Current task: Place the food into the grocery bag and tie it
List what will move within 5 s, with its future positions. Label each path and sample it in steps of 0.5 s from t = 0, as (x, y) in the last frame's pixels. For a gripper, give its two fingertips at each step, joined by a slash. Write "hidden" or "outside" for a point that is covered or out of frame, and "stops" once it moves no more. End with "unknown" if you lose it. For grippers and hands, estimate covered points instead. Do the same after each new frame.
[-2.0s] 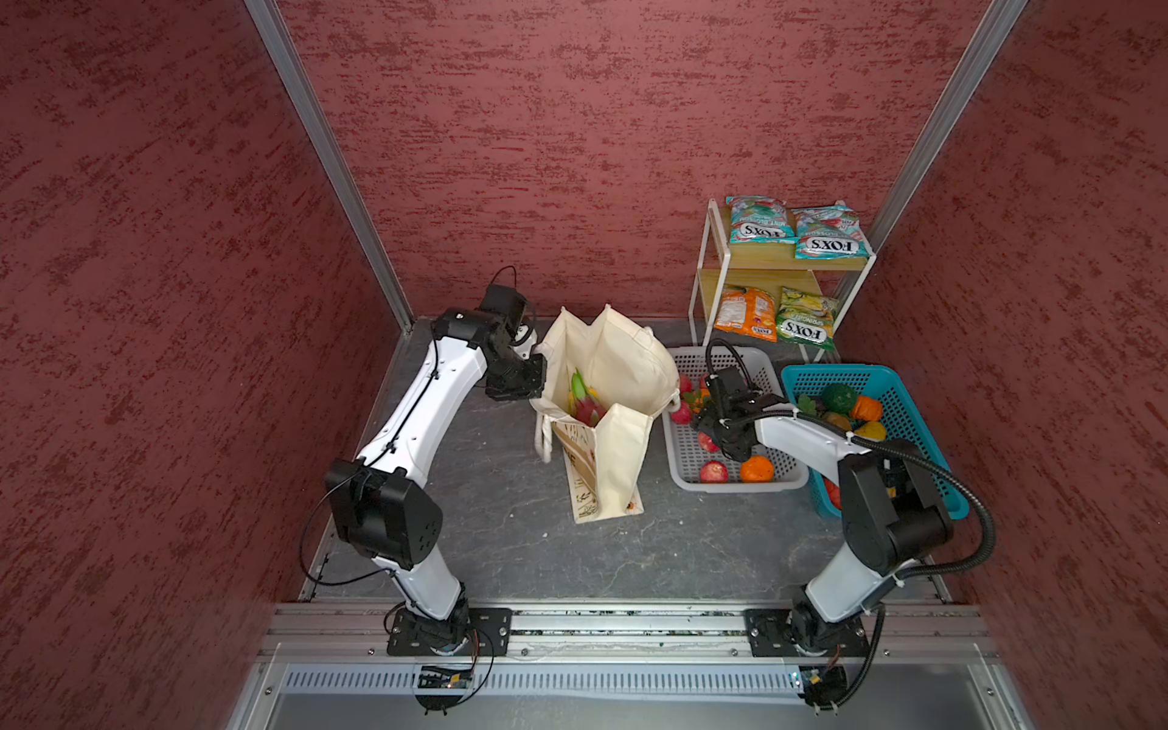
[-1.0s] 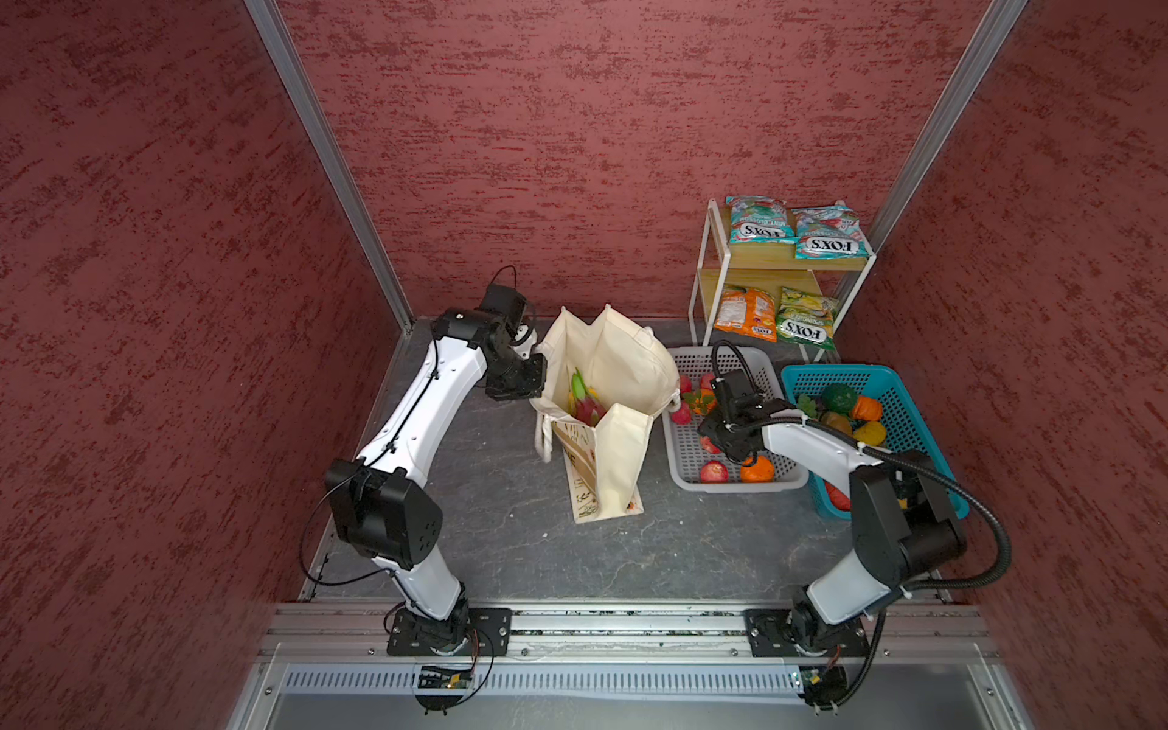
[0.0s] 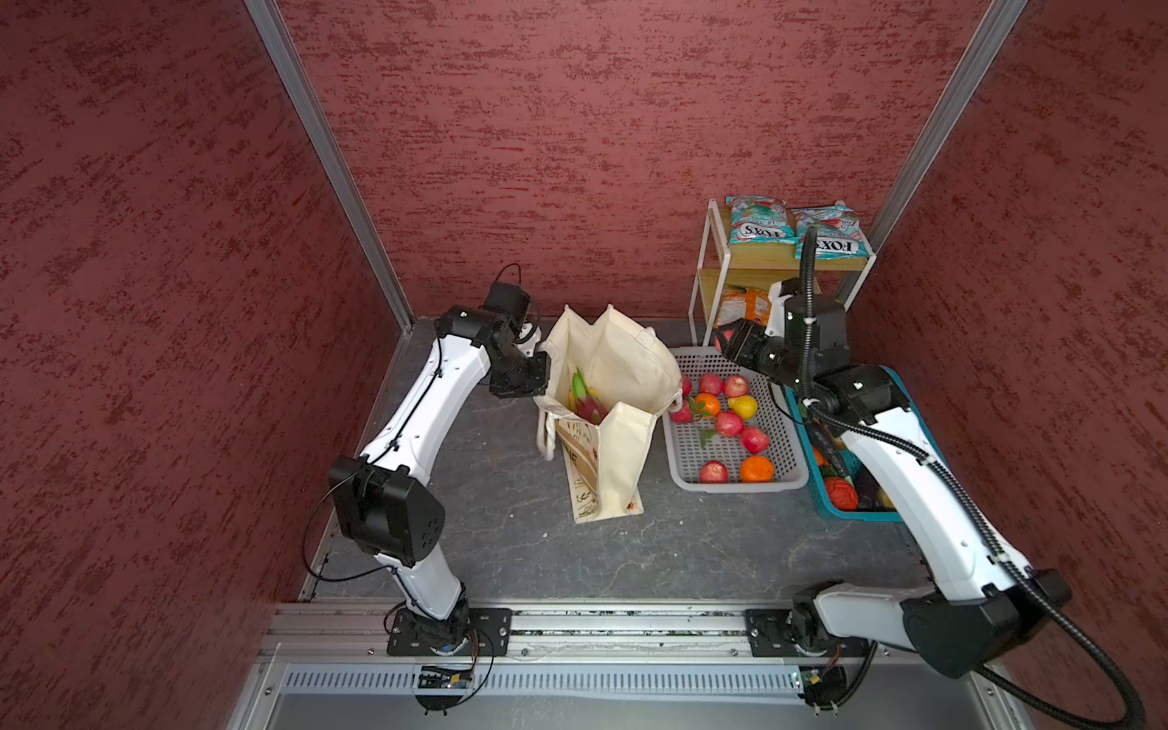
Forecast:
small red fruit: (725, 339) (641, 336) (614, 355) (613, 370) (610, 381) (606, 393) (602, 403) hidden hidden hidden hidden
robot's right gripper: (720, 331)/(744, 341) (633, 316)/(658, 313) (605, 354)/(629, 346) (608, 373)/(631, 364) (604, 388)/(626, 378) (604, 410)/(626, 399) (601, 421)/(626, 409) (593, 414)/(630, 397) (597, 309)/(645, 294) (696, 308)/(754, 304) (744, 376)/(790, 390)

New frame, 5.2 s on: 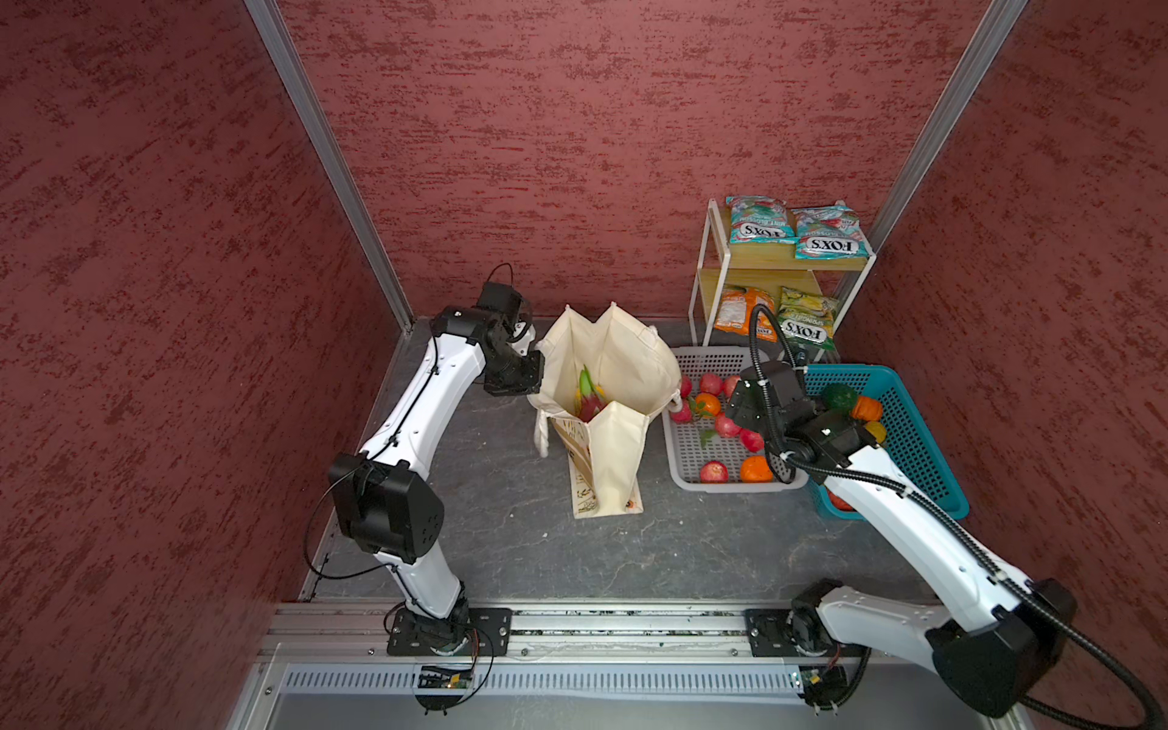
red apple: (714, 473) (714, 473) (714, 473) (714, 473) (711, 471) hidden hidden (633, 337) (614, 369) (612, 388) (607, 399)
robot's right gripper: (738, 394)/(780, 410) (713, 430)/(749, 444) (699, 450)/(732, 463) (697, 457)/(732, 471) (700, 465)/(723, 474) (707, 438)/(728, 446) (723, 344)/(744, 352) (619, 336)/(639, 334) (605, 360)/(624, 357) (606, 381)/(624, 378) (602, 391)/(620, 388)

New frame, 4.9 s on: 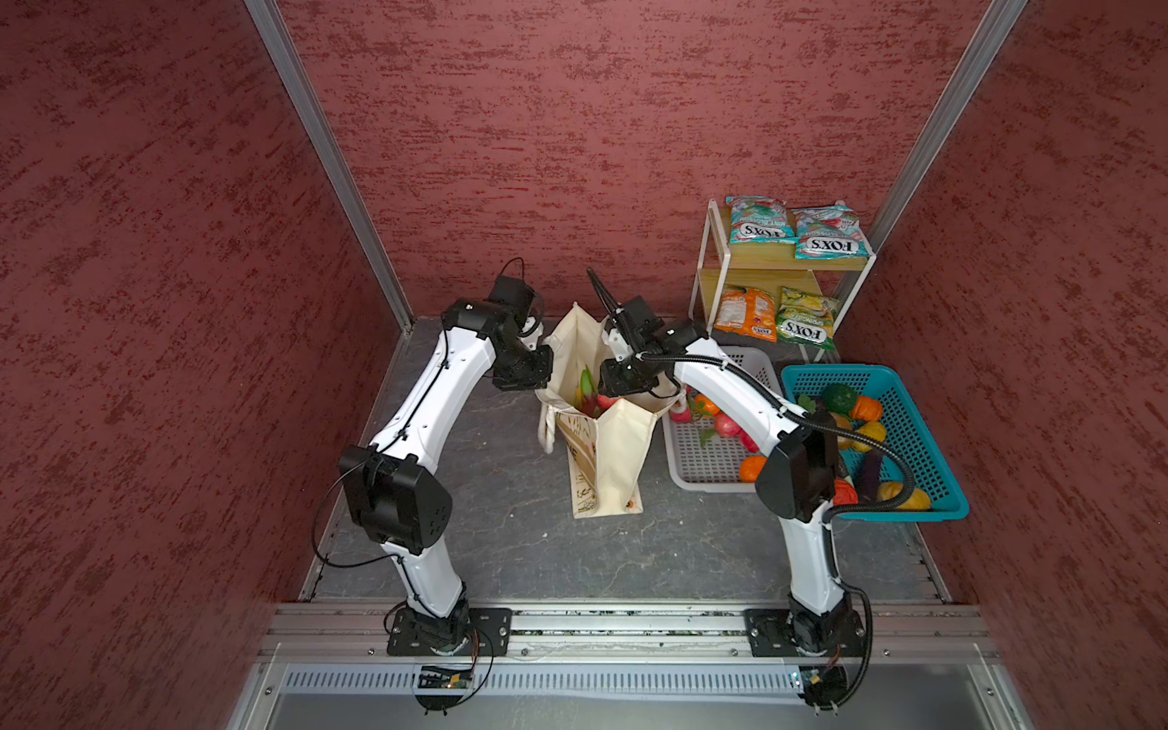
robot's left gripper: (545, 386)/(545, 386) (546, 385)/(546, 385) (545, 384)/(545, 384) (541, 377)/(542, 377) (535, 385)/(535, 385) (532, 408)/(532, 408) (538, 406)/(539, 406) (542, 404)/(542, 404) (550, 406)/(550, 406) stops
robot's right gripper: (602, 390)/(620, 387) (600, 395)/(618, 393) (593, 373)/(634, 369) (637, 295)/(686, 297) (681, 340)/(731, 344) (722, 358)/(768, 379) (805, 394)/(841, 428) (830, 392)/(849, 427) (854, 390)/(871, 423) (865, 380)/(885, 411) (844, 381)/(862, 412)

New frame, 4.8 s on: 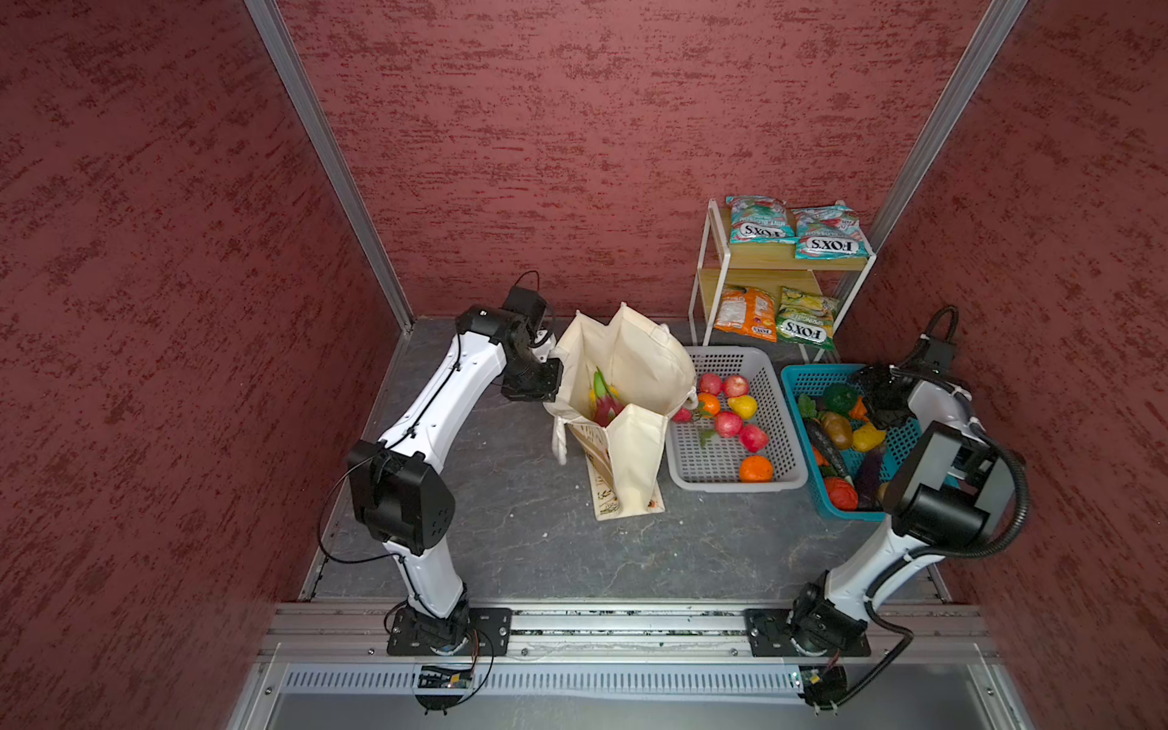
round dark green vegetable: (840, 398) (834, 396) (832, 396) (832, 396) (831, 396) (830, 373) (737, 346) (643, 366) (607, 384) (602, 396) (592, 404)
robot's right gripper: (848, 380)/(866, 411) (838, 372)/(855, 402) (831, 379)/(853, 412) (828, 385)/(847, 416) (831, 385)/(844, 407) (836, 374)/(849, 397) (731, 345)/(750, 361) (620, 349)/(643, 353) (601, 385)/(627, 383) (593, 393)/(619, 390) (587, 390)/(620, 386)

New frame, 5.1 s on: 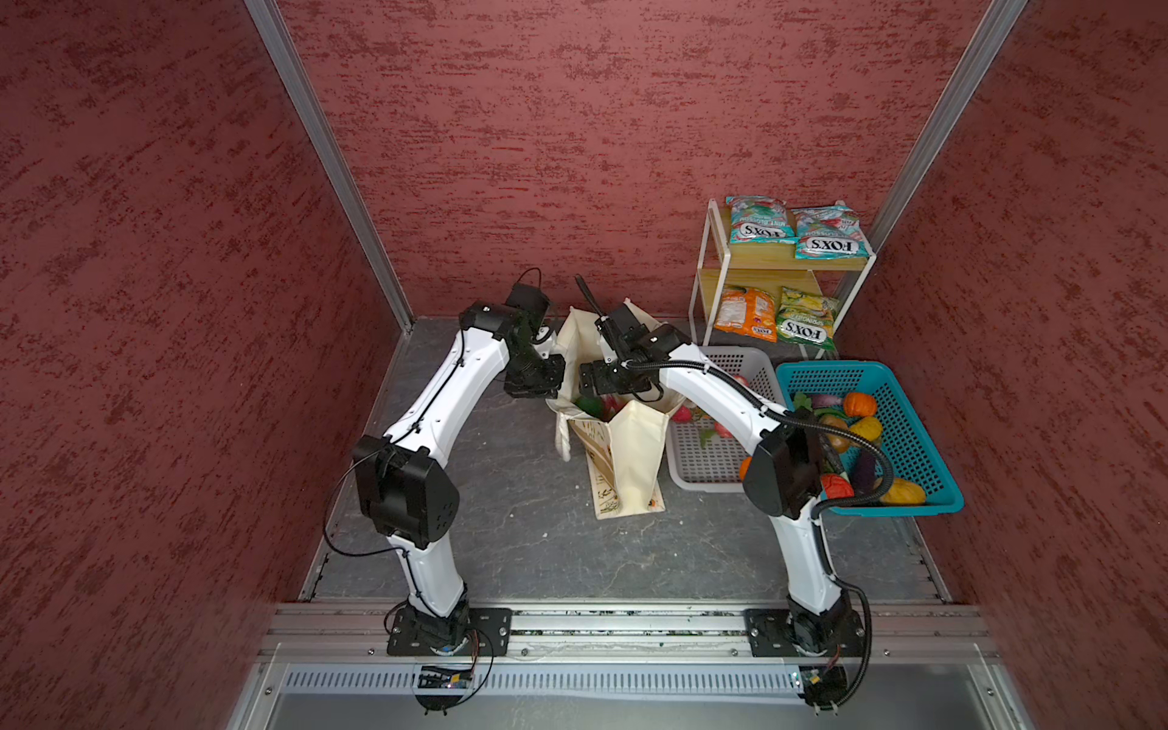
purple eggplant: (865, 471) hidden hidden (865, 471) (865, 471) (865, 471) (865, 471) (865, 471) (867, 469) (871, 467) (857, 403)
robot's right gripper: (584, 388)/(623, 383) (619, 327)/(666, 323) (797, 346)/(844, 373) (842, 411)/(886, 440) (872, 444)/(901, 465) (858, 463)/(887, 483) (855, 463)/(879, 480) (857, 463)/(876, 476) (858, 462)/(875, 473) (870, 451)/(885, 462) (900, 398)/(912, 410)

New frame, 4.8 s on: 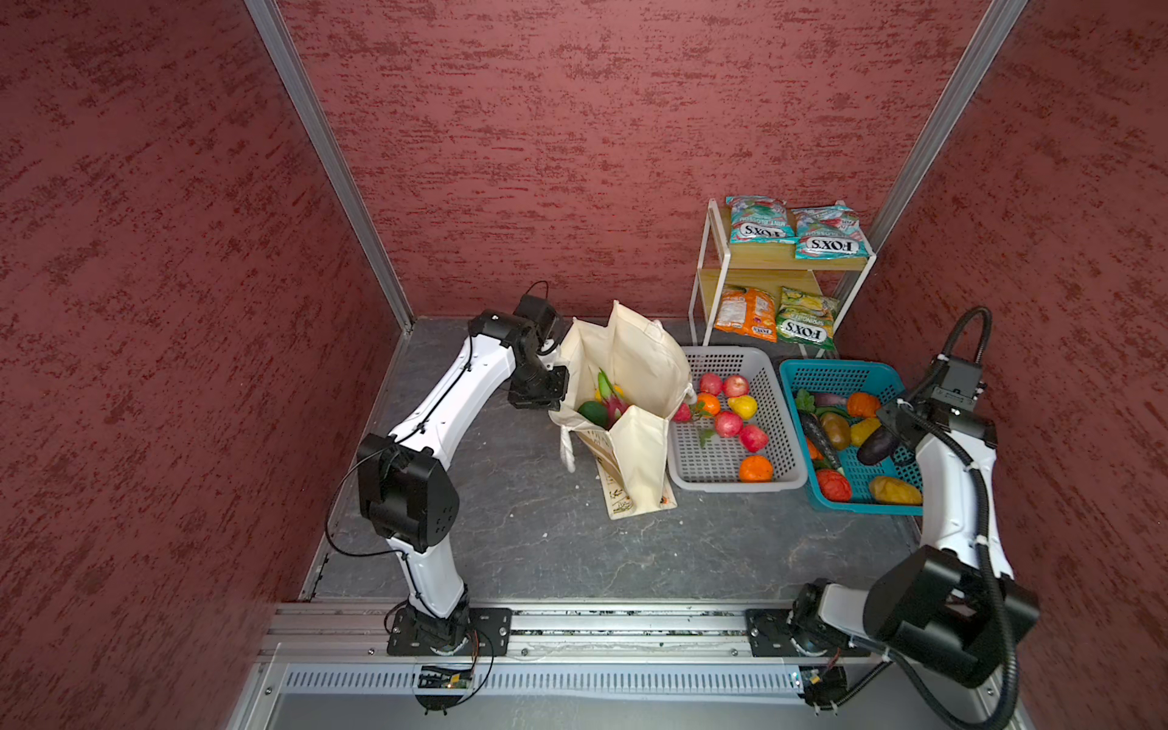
purple eggplant: (889, 434) (809, 355) (680, 313) (608, 335) (608, 367) (611, 385) (610, 399) stops
robot's right gripper: (896, 418)/(908, 430) (854, 349)/(865, 359) (669, 297)/(679, 298) (602, 337)/(611, 336) (610, 380)/(619, 378) (616, 394)/(624, 391) (613, 412)/(622, 409) (606, 410)/(624, 403) (625, 342)/(658, 332) (832, 335)/(871, 356) (858, 390)/(885, 422)

